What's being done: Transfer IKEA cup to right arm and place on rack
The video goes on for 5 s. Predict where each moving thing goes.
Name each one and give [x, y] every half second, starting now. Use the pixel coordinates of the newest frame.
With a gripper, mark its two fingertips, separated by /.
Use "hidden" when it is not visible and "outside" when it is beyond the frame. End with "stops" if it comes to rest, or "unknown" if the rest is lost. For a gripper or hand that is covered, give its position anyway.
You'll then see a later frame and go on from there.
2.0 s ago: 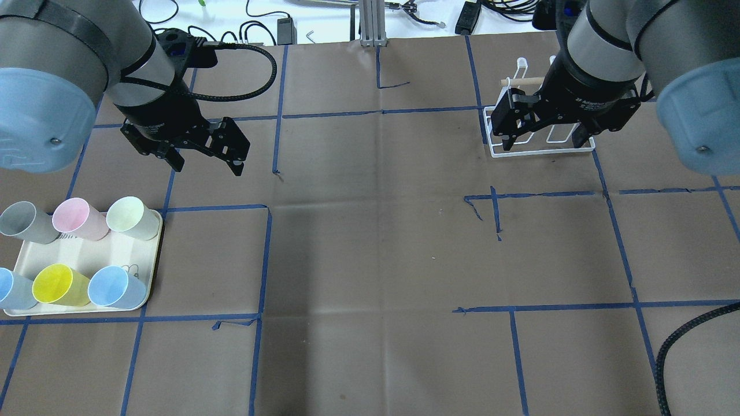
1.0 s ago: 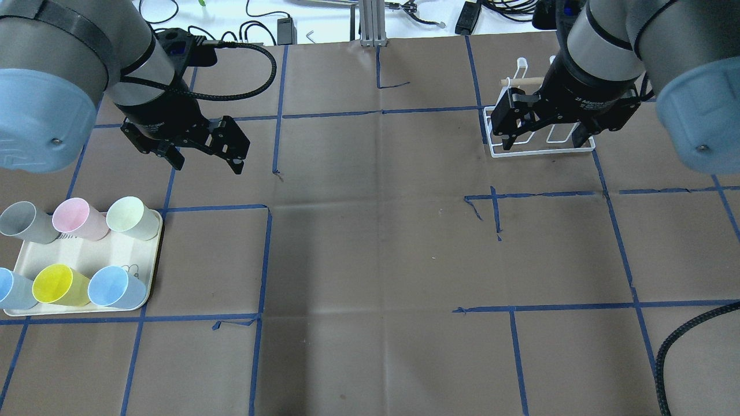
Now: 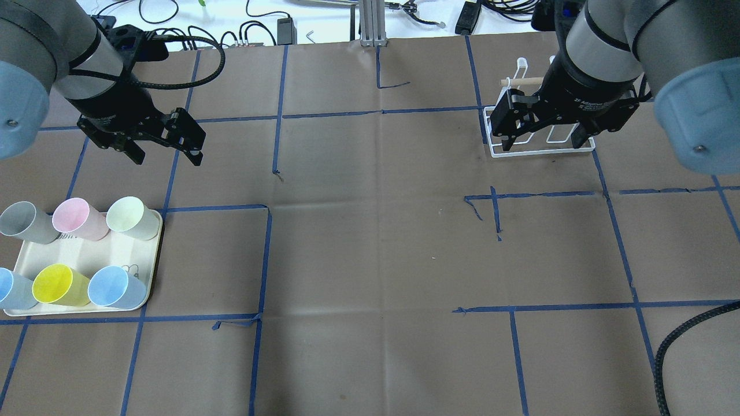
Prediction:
white plastic cup: [133, 218] [133, 218] [133, 218] [133, 218] [133, 218] [133, 218] [133, 219] [133, 220] [127, 215] [100, 181] [90, 145]
robot's left gripper: [145, 160]/[198, 161] [112, 157]/[163, 158] [104, 147]/[151, 148] [93, 162]/[138, 162] [118, 189]/[159, 190] [130, 209]/[169, 209] [123, 220]/[162, 219] [130, 219]/[156, 218] [140, 213]/[141, 213] [113, 177]/[114, 177] [96, 135]/[97, 135]
robot's right gripper: [507, 146]/[570, 144] [507, 145]/[570, 143] [508, 143]/[572, 141] [508, 146]/[571, 144] [508, 144]/[571, 142] [508, 145]/[571, 143] [508, 145]/[571, 144] [507, 147]/[570, 145] [507, 147]/[570, 145] [505, 143]/[569, 142] [469, 108]/[527, 117]

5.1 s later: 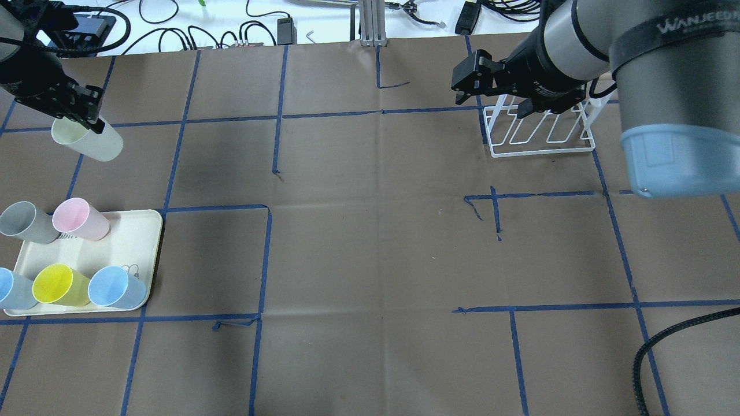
white plastic cup: [88, 138] [148, 100] [200, 62] [251, 50] [303, 71] [330, 90] [338, 92] [347, 94] [352, 94] stops
robot's left gripper: [99, 129]/[100, 129] [154, 93]/[155, 93] [195, 55]/[196, 55] [256, 53]/[256, 54] [302, 85]/[303, 85] [338, 112]/[339, 113] [348, 113]/[348, 114] stops
robot's right gripper: [460, 100]/[516, 113] [435, 66]/[472, 105] [437, 57]/[455, 111] [445, 50]/[448, 108] [437, 58]/[440, 113] [394, 77]/[400, 129] [394, 78]/[398, 131] [383, 72]/[388, 124] [374, 70]/[380, 121] [368, 67]/[375, 117] [363, 62]/[369, 113]

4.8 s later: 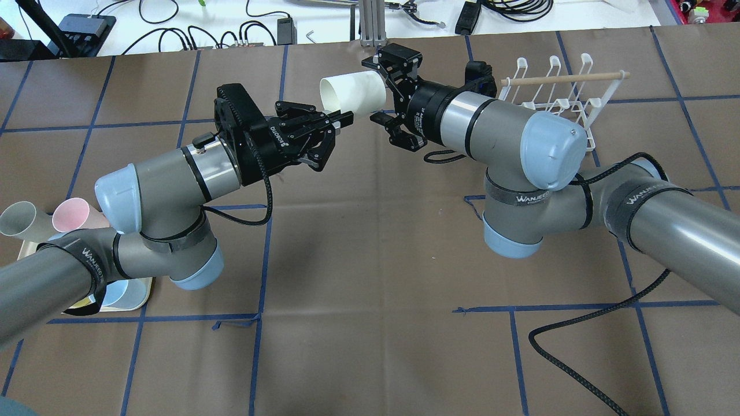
white plastic cup: [353, 94] [353, 94] [352, 95] [351, 95] [351, 95] [350, 96] [363, 81] [403, 55] [466, 39] [524, 30] [529, 32]
robot's left gripper: [351, 114]/[352, 115] [351, 114]/[352, 115] [351, 113]/[352, 114] [351, 112]/[352, 113] [344, 104]/[353, 114] [332, 96]/[354, 121] [282, 82]/[312, 111] [238, 76]/[270, 97] [218, 77]/[253, 86] [223, 74]/[263, 78] [210, 102]/[255, 108]
robot's right gripper: [366, 63]/[373, 114] [356, 61]/[363, 112] [353, 64]/[359, 110] [352, 69]/[358, 108] [351, 70]/[356, 107] [351, 69]/[356, 106] [355, 60]/[360, 98] [401, 25]/[409, 61] [458, 11]/[478, 33] [511, 6]/[543, 11] [517, 8]/[550, 3]

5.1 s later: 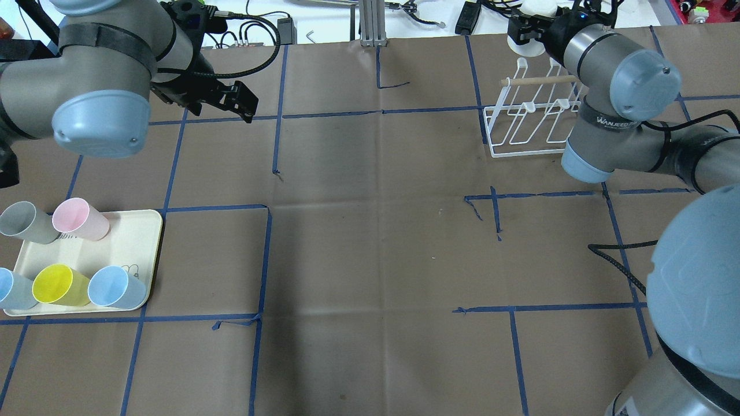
white plastic cup: [530, 32] [529, 41] [524, 54] [519, 67] [515, 77] stops
robot's left gripper: [202, 112]/[249, 118] [173, 155]/[227, 160] [159, 171]/[216, 176] [106, 223]/[160, 228] [43, 274]/[93, 280] [47, 276]/[95, 280] [73, 274]/[118, 276] [100, 275]/[143, 276] [107, 277]/[149, 279] [112, 279]/[148, 280] [130, 280]/[132, 280]
robot's right gripper: [515, 11]/[548, 7] [515, 23]/[546, 18] [512, 31]/[543, 26] [511, 34]/[541, 30] [507, 35]/[548, 31] [510, 26]/[553, 21] outside outside outside outside/[490, 17] outside/[466, 35]

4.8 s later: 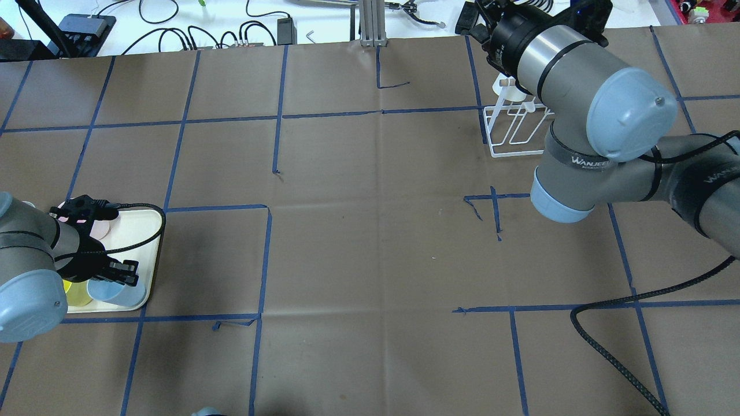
light blue plastic cup: [116, 287] [99, 278] [56, 252] [87, 189] [127, 120] [185, 58] [243, 47] [284, 59] [309, 80] [327, 86] [338, 88]
robot's left gripper: [125, 280]/[140, 281] [116, 276]/[118, 276] [71, 247]/[72, 247] [80, 206]/[81, 207] [128, 122]/[129, 123] [182, 60]/[183, 61] [240, 53]/[241, 54] [276, 72]/[277, 74] [306, 100]/[307, 102] [323, 102]/[324, 104] [335, 106]/[335, 107]
robot's right gripper: outside/[475, 26] outside/[459, 44] outside/[457, 46] outside/[456, 46] outside/[456, 46] outside/[455, 48] outside/[455, 50] [448, 3]/[452, 56] [434, 12]/[435, 66] [428, 37]/[427, 89] [408, 60]/[406, 112]

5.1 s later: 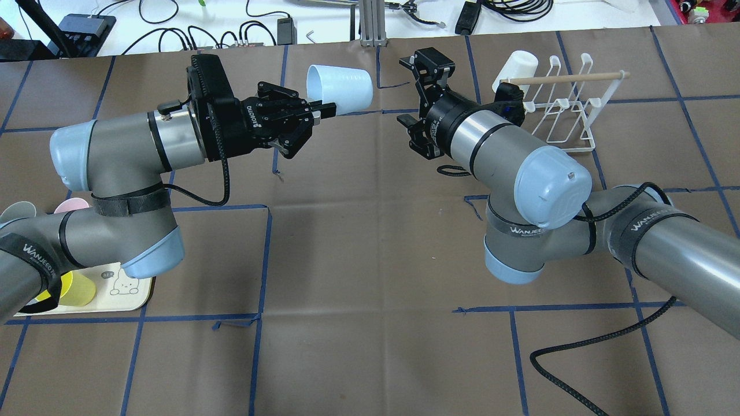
robot's left gripper: [335, 106]/[336, 108] [336, 106]/[336, 107] [336, 106]/[336, 107] [336, 106]/[337, 107] [336, 106]/[337, 107] [336, 106]/[337, 107] [336, 106]/[337, 107] [336, 106]/[337, 107] [336, 105]/[336, 106] [331, 98]/[335, 106] [311, 84]/[334, 119]
robot's right gripper: [405, 62]/[402, 114] [402, 60]/[394, 114] [388, 63]/[381, 117] [377, 68]/[371, 121] [370, 65]/[365, 119] [357, 57]/[353, 112] [353, 54]/[349, 108] [352, 55]/[348, 106] [350, 60]/[347, 99] stops

